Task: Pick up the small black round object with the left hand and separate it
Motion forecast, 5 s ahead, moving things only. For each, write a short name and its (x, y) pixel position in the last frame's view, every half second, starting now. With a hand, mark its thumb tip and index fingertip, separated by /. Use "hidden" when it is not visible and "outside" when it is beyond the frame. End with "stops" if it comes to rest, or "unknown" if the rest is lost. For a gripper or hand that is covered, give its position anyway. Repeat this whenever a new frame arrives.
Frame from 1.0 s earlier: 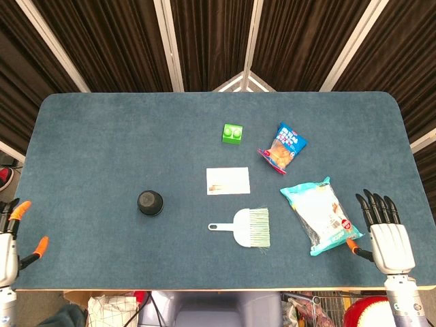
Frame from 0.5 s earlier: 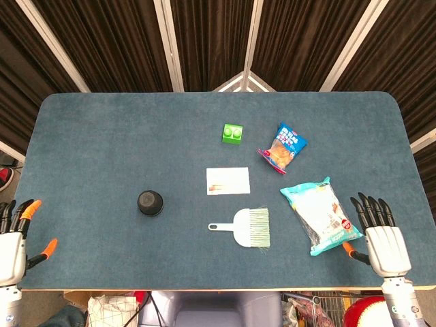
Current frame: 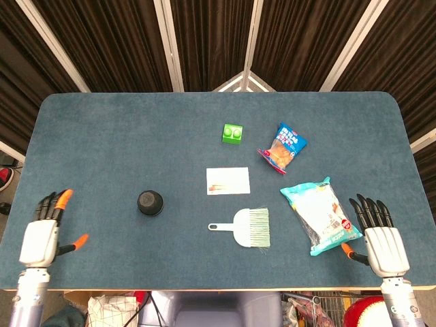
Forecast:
black dice cup cover: (150, 202) (150, 202) (150, 202) (151, 202) (151, 203) (153, 202) (156, 199) (171, 194) (159, 195) (152, 189) (131, 191)
black round base with dice: (151, 204) (151, 204) (151, 204) (152, 204) (153, 205) (154, 204) (157, 201) (173, 196) (160, 196) (154, 191) (134, 193)
left robot hand: (87, 236)/(72, 190) (129, 226)/(117, 183) (150, 222)/(140, 181) (159, 222)/(149, 180) (158, 221)/(148, 180) (157, 217)/(148, 178) (161, 215)/(152, 175) (176, 213)/(168, 167) (163, 212)/(156, 169) (160, 210)/(149, 159) (138, 208)/(127, 167)
right robot hand: (343, 244)/(350, 199) (342, 245)/(349, 200) (341, 244)/(348, 199) (341, 244)/(348, 199) (339, 245)/(345, 200) (337, 246)/(343, 201) (337, 246)/(342, 201) (335, 246)/(340, 202) (336, 247)/(340, 202) (335, 247)/(340, 202) (332, 247)/(335, 202)

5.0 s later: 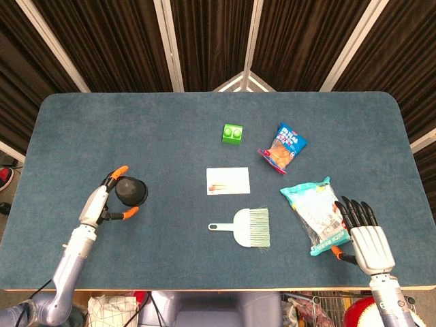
black dice cup cover: (131, 191) (140, 190) (132, 192) (135, 195) (145, 196) (149, 196) (149, 195) (152, 192) (160, 190) (184, 194) (192, 198)
black round base with dice: (134, 193) (144, 192) (135, 194) (137, 197) (146, 198) (150, 198) (150, 197) (153, 195) stops
left robot hand: (138, 208)/(127, 167) (150, 212)/(138, 160) (139, 211)/(130, 167) (141, 211)/(133, 174) (148, 211)/(143, 177) (149, 208)/(146, 176) (147, 204)/(143, 172) (152, 201)/(149, 171) (159, 199)/(157, 169) (184, 206)/(184, 174) (180, 221)/(179, 176)

